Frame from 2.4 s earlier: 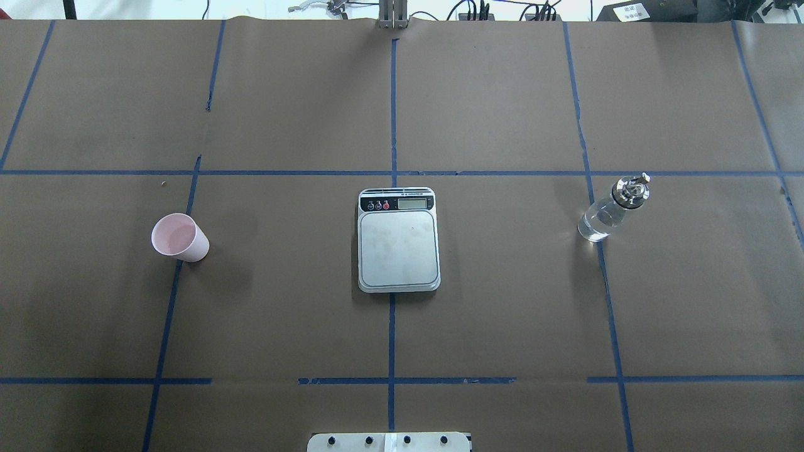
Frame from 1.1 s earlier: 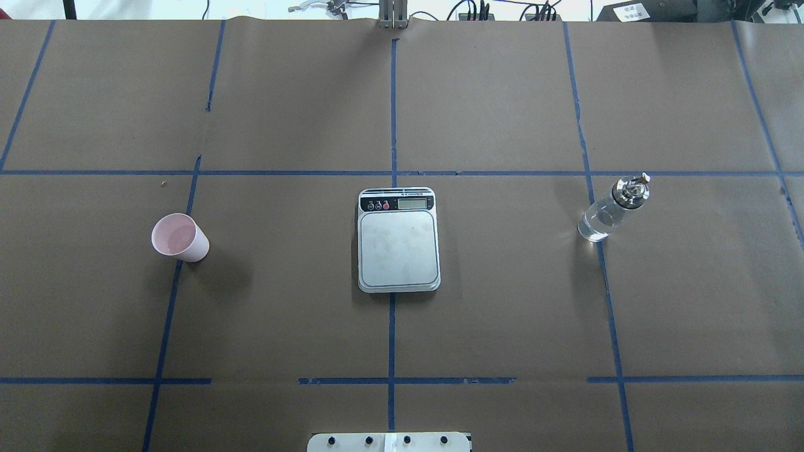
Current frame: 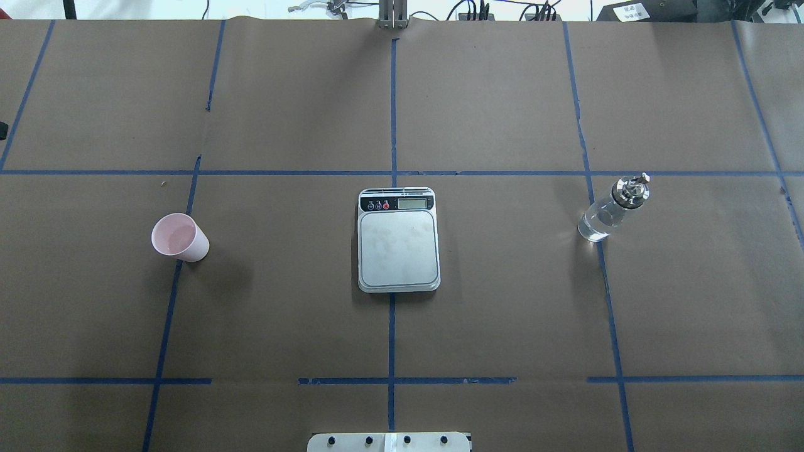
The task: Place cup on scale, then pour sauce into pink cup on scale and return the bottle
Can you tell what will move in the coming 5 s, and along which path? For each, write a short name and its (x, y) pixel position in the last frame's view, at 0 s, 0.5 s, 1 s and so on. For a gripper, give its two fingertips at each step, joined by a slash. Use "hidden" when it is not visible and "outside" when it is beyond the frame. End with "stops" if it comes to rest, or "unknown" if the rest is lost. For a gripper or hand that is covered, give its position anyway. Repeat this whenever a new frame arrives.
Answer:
pink cup: (181, 237) (181, 237) (181, 237) (181, 237) (181, 237) (181, 237) (199, 231) (243, 215) (288, 199) (332, 194) (374, 211)
robot's left gripper: outside/(10, 135) (67, 195)/(119, 180) (115, 228)/(163, 212) (127, 239)/(174, 223) (131, 244)/(175, 229) (145, 244)/(174, 234) (163, 239)/(166, 238) (177, 233)/(179, 233) (234, 203)/(236, 203) (329, 199)/(330, 198) (374, 219)/(376, 218)

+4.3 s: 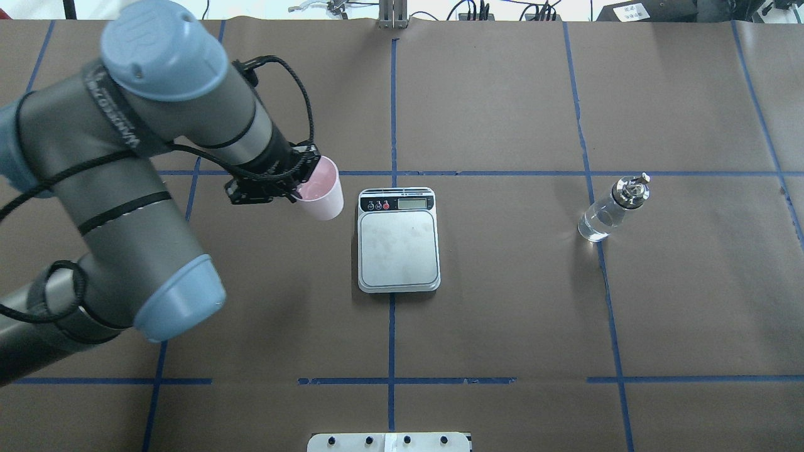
pink cup: (319, 188) (361, 206) (401, 222) stops
robot's left gripper: (295, 197)/(297, 196) (370, 212)/(371, 211) (380, 229)/(381, 228) (377, 235)/(380, 233) (366, 241)/(394, 224) (317, 230)/(372, 205) (234, 192)/(295, 172) (146, 165)/(211, 157) (46, 153)/(112, 166) outside/(37, 186) outside
robot's right gripper: outside outside outside outside outside outside (781, 180)/outside (676, 236)/(733, 241) (633, 242)/(688, 244) (623, 226)/(676, 227) (614, 226)/(664, 225)

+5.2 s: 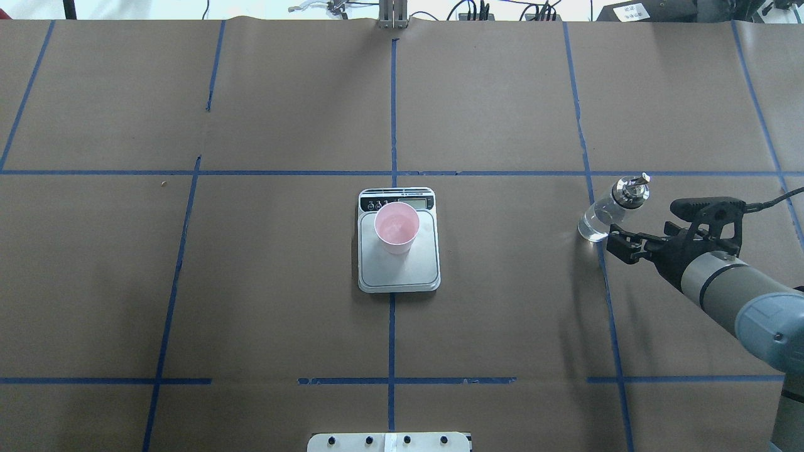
clear glass bottle with metal spout: (612, 210) (612, 210) (612, 210) (612, 210) (612, 210) (611, 209) (612, 196) (618, 167) (582, 143) (541, 130) (522, 137)
robot's right gripper: (612, 229)/(662, 226) (592, 227)/(641, 224) (591, 227)/(639, 221) (582, 225)/(628, 217) (583, 222)/(630, 215) (584, 216)/(630, 209) (585, 203)/(618, 198) (592, 176)/(627, 168) (569, 143)/(606, 129) (518, 136)/(554, 115) (513, 143)/(543, 119)

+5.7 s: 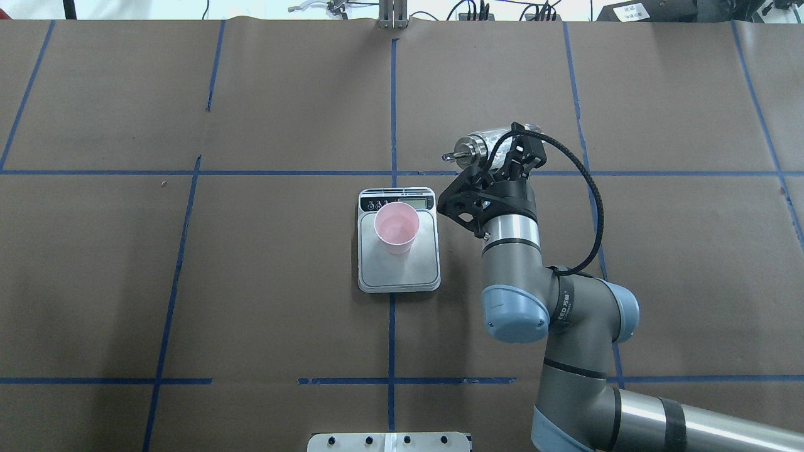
clear glass bottle with metal spout: (495, 147) (494, 157) (493, 159) (491, 158) (491, 156) (490, 155) (489, 155) (487, 157) (482, 163) (476, 168) (473, 170)
robot's right gripper: (492, 152)/(515, 129) (490, 163)/(507, 141) (495, 159)/(503, 139) (489, 156)/(489, 135) (487, 155)/(482, 136) (493, 154)/(485, 135) (497, 150)/(486, 132) (491, 156)/(488, 136) (483, 164)/(491, 143) (473, 166)/(492, 146) (464, 169)/(495, 152)

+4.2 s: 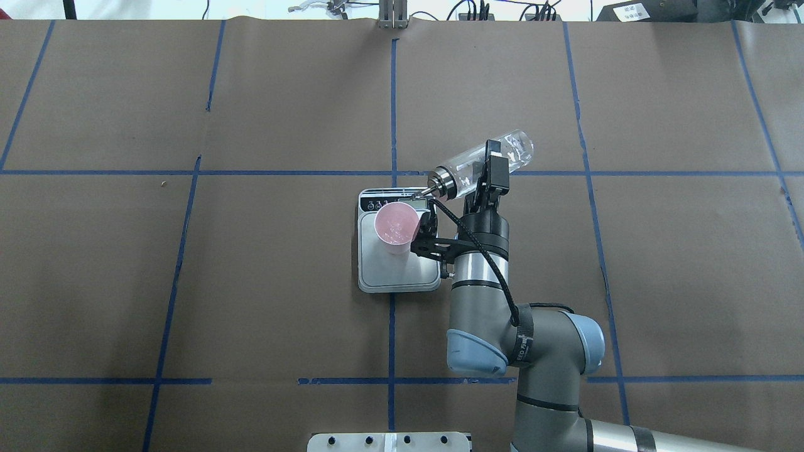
clear glass bottle with metal spout: (480, 166) (473, 169) (475, 170) (520, 154) (581, 150) (609, 161) (614, 179) (613, 188) (610, 189) (608, 192) (607, 195)
robot's right gripper: (480, 165)/(492, 144) (467, 168)/(492, 148) (463, 167)/(498, 153) (498, 151)/(534, 146) (553, 151)/(587, 155) (583, 160)/(616, 165) (589, 180)/(624, 184) (590, 190)/(624, 194) (586, 190)/(620, 195) (586, 192)/(620, 197) (585, 196)/(619, 201)

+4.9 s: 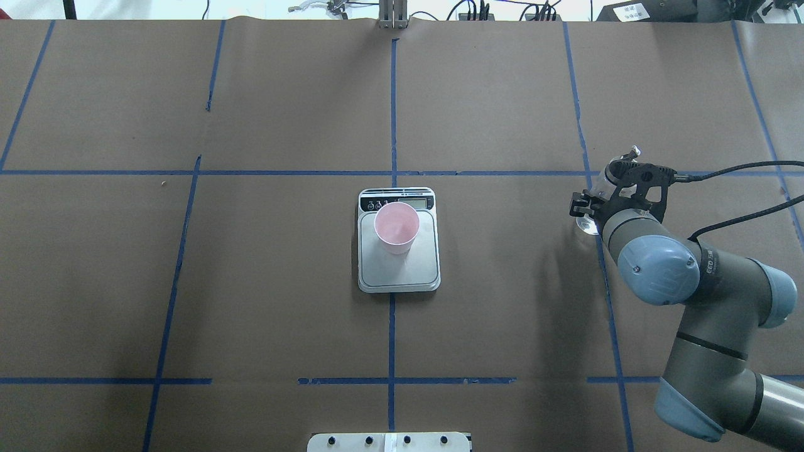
robot's right gripper: (585, 196)/(619, 201) (586, 198)/(620, 203) (584, 201)/(625, 206) (582, 203)/(630, 210) (582, 225)/(631, 231) (587, 261)/(639, 267) (595, 279)/(652, 288) (657, 234)/(723, 240) (772, 170)/outside outside outside

